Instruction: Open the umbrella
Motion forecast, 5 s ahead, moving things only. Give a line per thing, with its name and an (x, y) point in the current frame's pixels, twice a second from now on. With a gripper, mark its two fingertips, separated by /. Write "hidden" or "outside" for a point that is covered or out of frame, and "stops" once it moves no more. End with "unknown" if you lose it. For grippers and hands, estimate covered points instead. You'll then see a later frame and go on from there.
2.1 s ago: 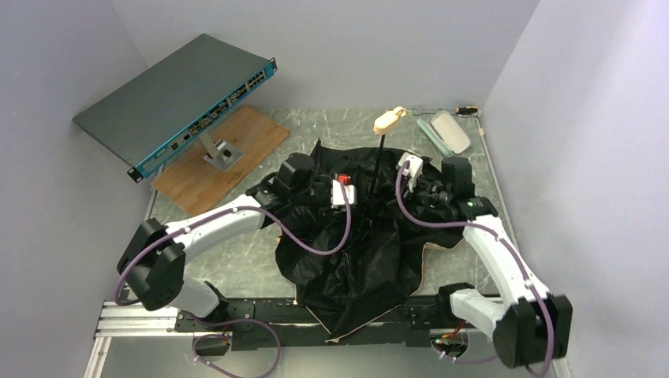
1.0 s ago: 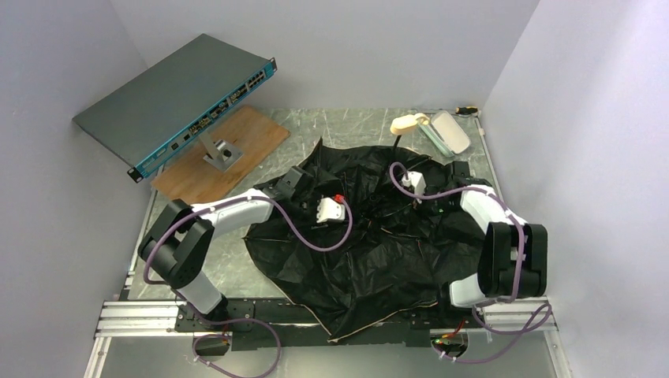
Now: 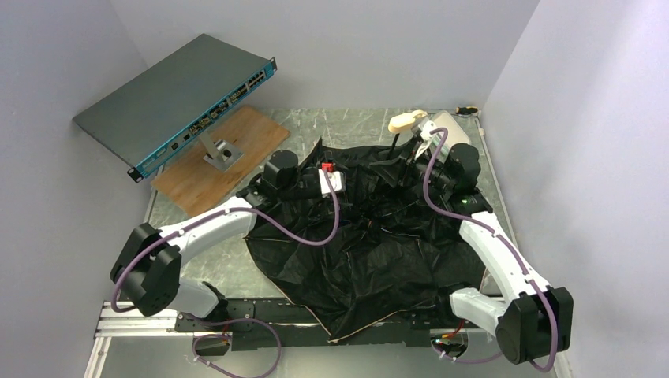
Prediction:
beige umbrella with black lining: (367, 229) (367, 228) (367, 228) (367, 225) (364, 208) (367, 198) (368, 197) (366, 209) (358, 225) (358, 229) (358, 233)
robot's left gripper: (348, 171)/(352, 204) (364, 182)/(368, 202) (372, 186)/(375, 199) (374, 191)/(376, 196) (375, 175)/(377, 180) (377, 170)/(380, 175) (376, 171)/(379, 175) (372, 185)/(374, 190) (371, 180)/(373, 185) (368, 186)/(370, 190) (372, 191)/(374, 196)
robot's right gripper: (371, 163)/(378, 154) (372, 147)/(374, 146) (372, 146)/(374, 145) (372, 139)/(373, 137) (373, 107)/(374, 106) (375, 98)/(377, 97) (377, 94)/(379, 93) (376, 122)/(378, 120) (372, 161)/(390, 143) (368, 158)/(379, 148) (371, 147)/(371, 146)

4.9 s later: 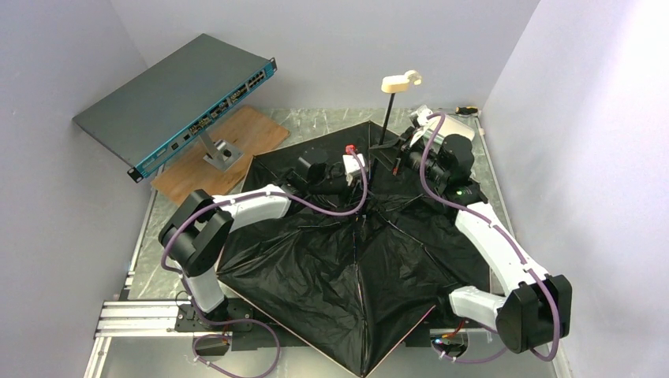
beige umbrella with black lining: (358, 233) (357, 230) (365, 224) (364, 220) (366, 217) (367, 214) (360, 213) (354, 212) (351, 221) (350, 227) (351, 227)
robot's left gripper: (373, 191)/(374, 196) (372, 167)/(375, 180) (375, 176)/(377, 181) (376, 180)/(379, 185) (377, 191)/(382, 195) (377, 191)/(379, 194) (375, 184)/(377, 188) (378, 162)/(380, 167) (378, 179)/(379, 184) (370, 179)/(374, 192) (377, 163)/(380, 176)
robot's right gripper: (371, 148)/(372, 147) (370, 142)/(371, 141) (376, 141)/(377, 141) (375, 145)/(376, 145) (376, 148)/(378, 147) (377, 144)/(378, 144) (372, 166)/(389, 149) (384, 204)/(407, 188) (379, 161)/(398, 148) (379, 147)/(380, 146) (378, 151)/(379, 150)

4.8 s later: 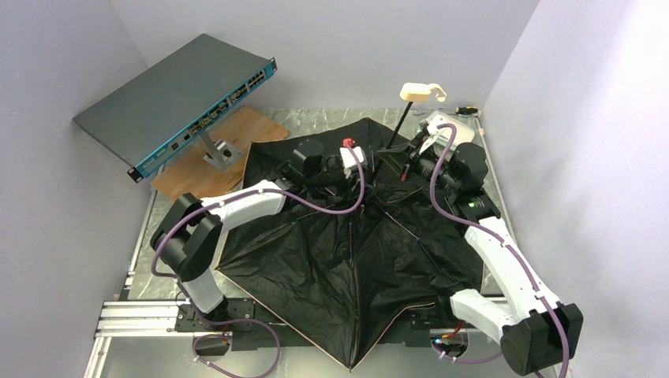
beige umbrella with black lining: (351, 228) (351, 225) (353, 217) (354, 208) (371, 180) (414, 116) (408, 60) (407, 41) (321, 46) (288, 49) (276, 44)
robot's left gripper: (368, 172)/(373, 188) (381, 170)/(382, 175) (378, 171)/(379, 176) (378, 162)/(378, 163) (389, 149)/(389, 149) (413, 131)/(413, 132) (414, 100)/(414, 100) (435, 68)/(434, 69) (349, 35)/(349, 36) (337, 37)/(337, 37) (334, 29)/(334, 29)
robot's right gripper: (379, 150)/(380, 149) (379, 149)/(380, 148) (383, 144)/(384, 143) (379, 164)/(399, 144) (399, 196)/(426, 182) (405, 200)/(432, 184) (400, 188)/(428, 176) (413, 167)/(443, 161) (407, 136)/(435, 123) (371, 155)/(385, 141) (367, 191)/(371, 179)

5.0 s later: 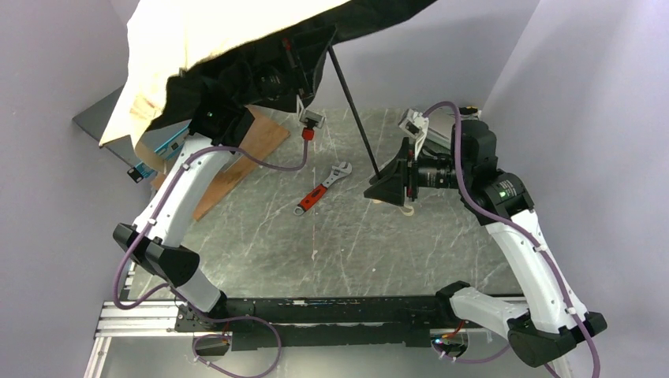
beige umbrella with black lining: (274, 44) (286, 46) (285, 58) (294, 60) (327, 54) (349, 55) (344, 57) (333, 60) (338, 65) (325, 73) (341, 90)
robot's left gripper: (334, 27)/(334, 28) (336, 40)/(336, 40) (342, 54)/(341, 54) (345, 66)/(345, 66) (369, 50)/(368, 51) (366, 31)/(364, 34) (362, 22)/(361, 24) (345, 19)/(344, 21) (346, 30)/(345, 32) (328, 48)/(328, 50) (340, 52)/(339, 53)
robot's right gripper: (365, 192)/(369, 182) (365, 195)/(372, 185) (372, 176)/(387, 166) (380, 188)/(387, 179) (394, 182)/(395, 181) (387, 187)/(389, 186) (388, 178)/(390, 177) (386, 166)/(388, 164) (389, 170)/(391, 168) (382, 179)/(384, 177) (369, 211)/(382, 193)

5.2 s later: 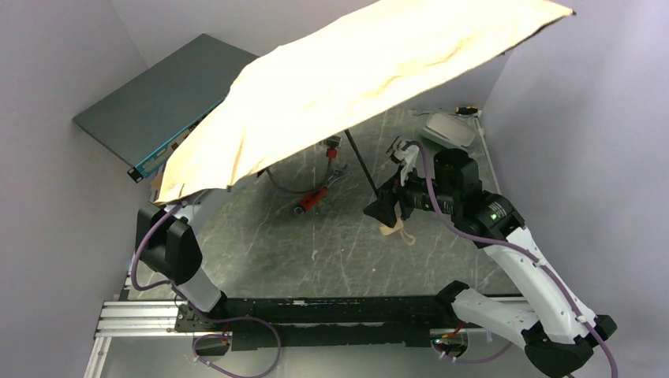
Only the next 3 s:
beige umbrella with black lining: (350, 96) (373, 129) (400, 81) (436, 72) (419, 100) (401, 154) (399, 156)
robot's left gripper: (343, 67)/(343, 68) (365, 87)/(364, 88) (367, 99)/(362, 104) (322, 133)/(319, 148) (275, 167)/(283, 200) (235, 180)/(259, 211) (216, 203)/(242, 228)
robot's right gripper: (364, 210)/(376, 192) (362, 192)/(363, 191) (379, 159)/(380, 158) (401, 139)/(402, 139) (404, 153)/(406, 153) (390, 175)/(418, 167) (411, 229)/(432, 206)

